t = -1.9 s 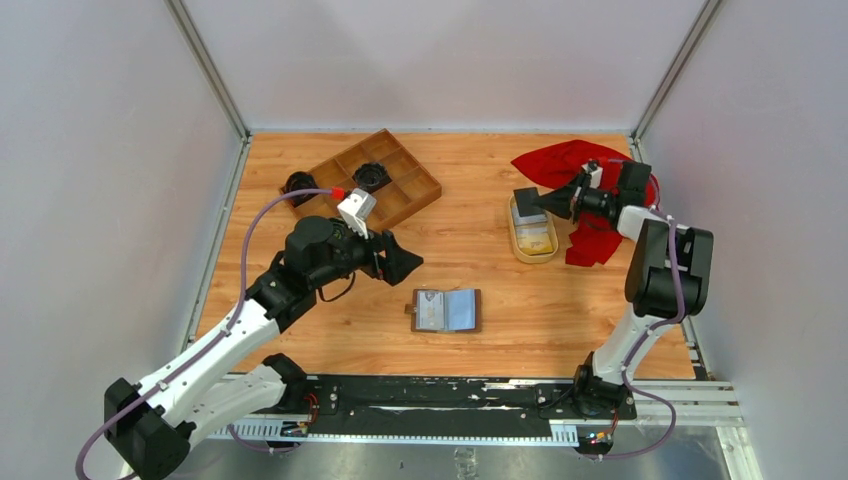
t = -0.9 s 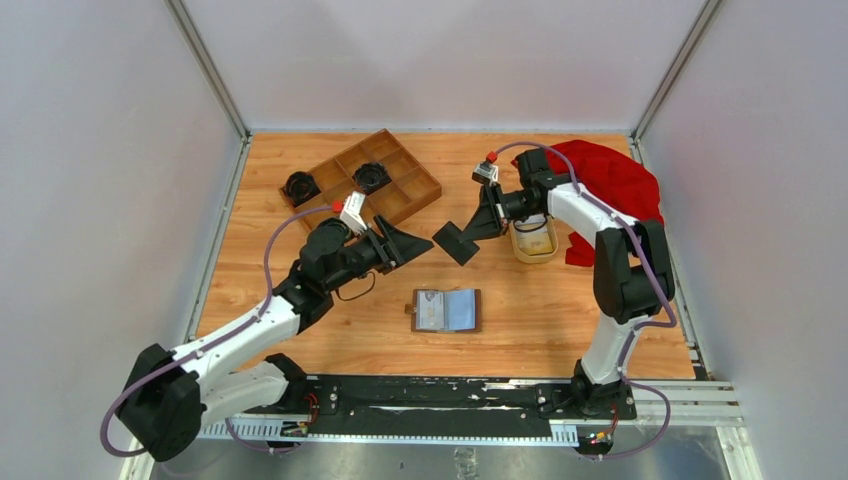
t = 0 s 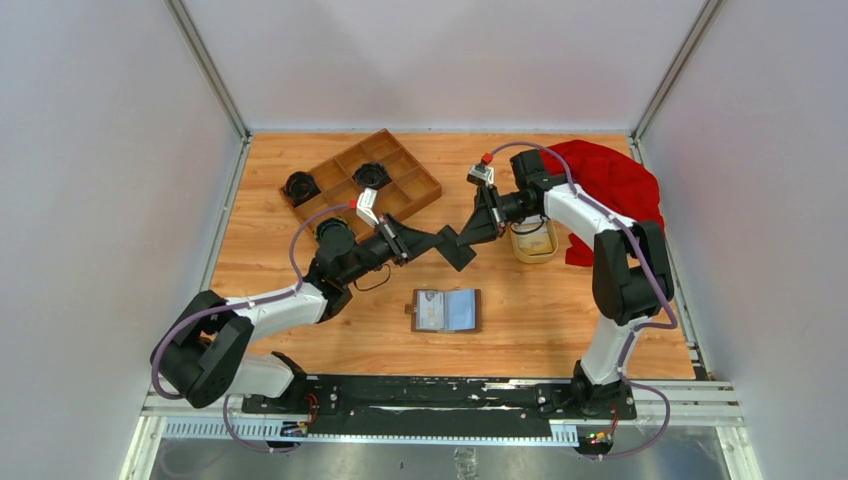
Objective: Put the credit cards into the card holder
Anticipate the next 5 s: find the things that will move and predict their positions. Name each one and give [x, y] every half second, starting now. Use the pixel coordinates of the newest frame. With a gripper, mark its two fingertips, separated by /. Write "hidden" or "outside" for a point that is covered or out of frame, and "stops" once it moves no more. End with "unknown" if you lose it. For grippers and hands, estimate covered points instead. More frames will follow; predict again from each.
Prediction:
black credit card: [454, 248] [445, 273] [437, 294] [434, 305] [433, 306] [434, 308] [437, 309] [439, 308] [442, 308] [445, 314] [448, 315]
robot's left gripper: [441, 237]/[441, 237] [434, 258]/[434, 258] [431, 284]/[431, 284] [429, 293]/[429, 293] [428, 293]/[428, 293] [428, 295]/[428, 295] [432, 296]/[432, 296] [434, 291]/[434, 291] [438, 294]/[438, 294] [439, 302]/[439, 302] [442, 303]/[442, 303]
robot's right gripper: [456, 241]/[456, 244] [469, 239]/[471, 233] [483, 278]/[491, 256] [470, 308]/[471, 299] [474, 312]/[475, 304] stops

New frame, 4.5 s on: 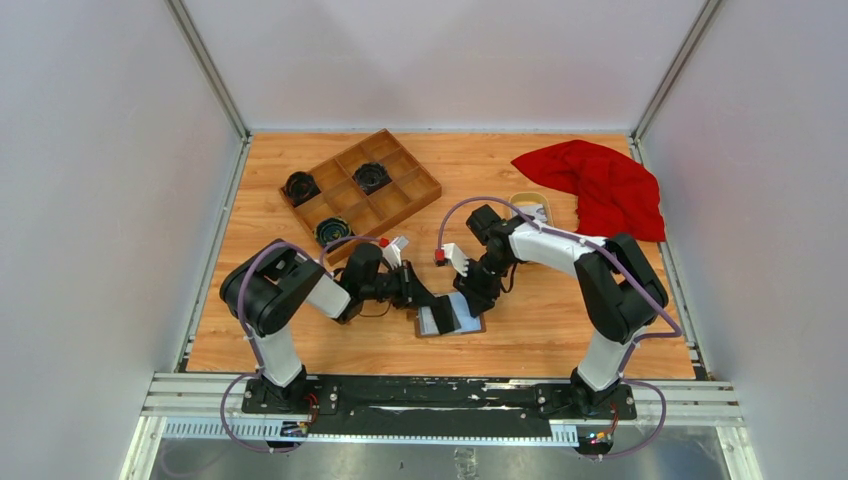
robot's left gripper: [439, 302]/[439, 302] [442, 303]/[442, 303] [441, 305]/[441, 305] [448, 307]/[449, 307] [442, 305]/[449, 302] [431, 298]/[443, 296] [417, 288]/[431, 287] [422, 299]/[423, 299] [422, 316]/[424, 316] [425, 314]/[431, 314] [432, 311]/[439, 310]

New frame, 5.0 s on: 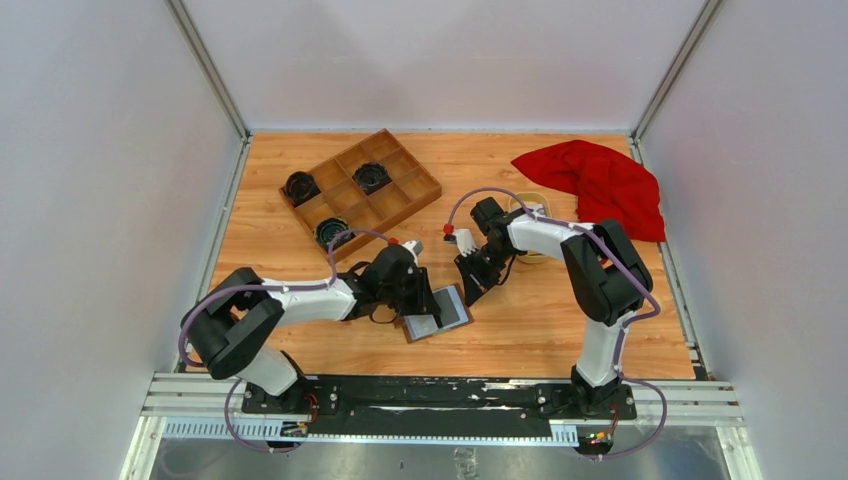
robot's left gripper: [432, 311]/[440, 310] [439, 305]/[447, 305] [431, 298]/[438, 298] [427, 308]/[435, 308] [429, 307]/[440, 306] [435, 305]/[446, 304] [439, 299]/[450, 298] [419, 281]/[436, 283] [425, 297]/[438, 299] [432, 304]/[443, 306] [435, 307]/[444, 308]

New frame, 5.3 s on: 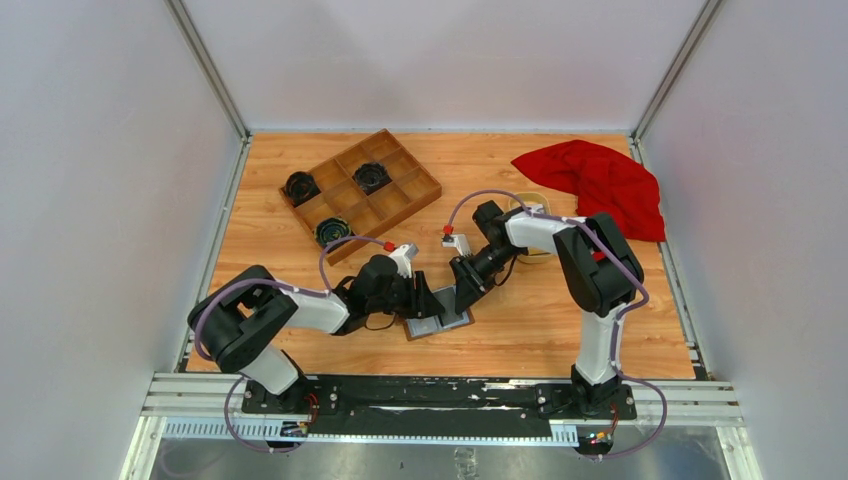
black credit card: [450, 306] [451, 304] [452, 301] [454, 297] [457, 291] [456, 290] [446, 296] [438, 300] stops
brown card holder with clear sleeves: [437, 312] [439, 310] [440, 307] [442, 305] [447, 299] stops
robot's left gripper: [435, 309]/[445, 309] [437, 309]/[446, 310] [437, 301]/[447, 301] [406, 276]/[423, 281] [388, 291]/[411, 296] [388, 300]/[413, 302] [389, 296]/[413, 298] [388, 289]/[413, 293] [381, 214]/[408, 221] [333, 228]/[369, 245] [329, 226]/[365, 243]
robot's right gripper: [456, 312]/[461, 309] [456, 310]/[458, 309] [460, 303]/[460, 303] [463, 301]/[463, 301] [469, 294]/[469, 294] [464, 292]/[466, 290] [444, 300]/[447, 295] [444, 303]/[446, 296] [505, 227]/[515, 203] [524, 209]/[521, 183] [528, 222]/[522, 202]

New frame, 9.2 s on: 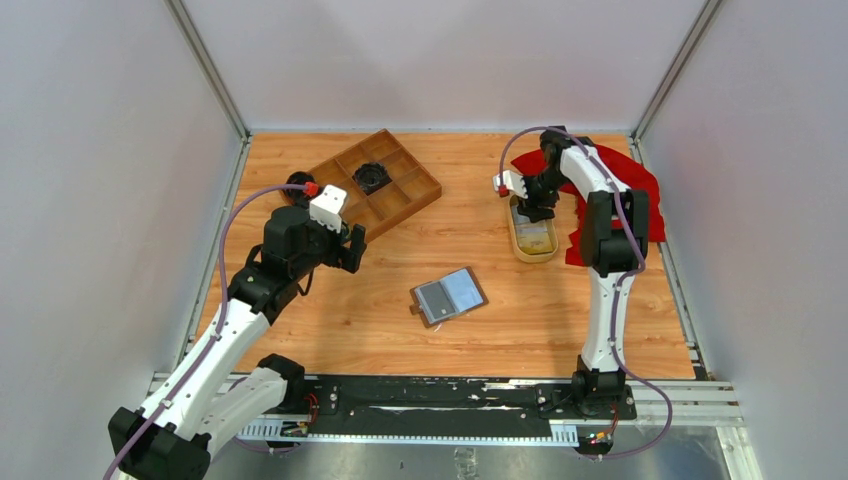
silver credit card with black stripe: [529, 215] [528, 213] [528, 210] [527, 208] [527, 205] [527, 201] [526, 197] [525, 193] [525, 187] stops
robot's right gripper: [532, 222]/[528, 203] [531, 220]/[528, 203] [531, 217]/[529, 200] [531, 214]/[529, 197] [531, 211]/[529, 197] [531, 205]/[529, 193] [531, 199]/[530, 190] [531, 192]/[531, 188] [531, 190]/[531, 190] [535, 180]/[535, 180] [537, 182]/[537, 182]

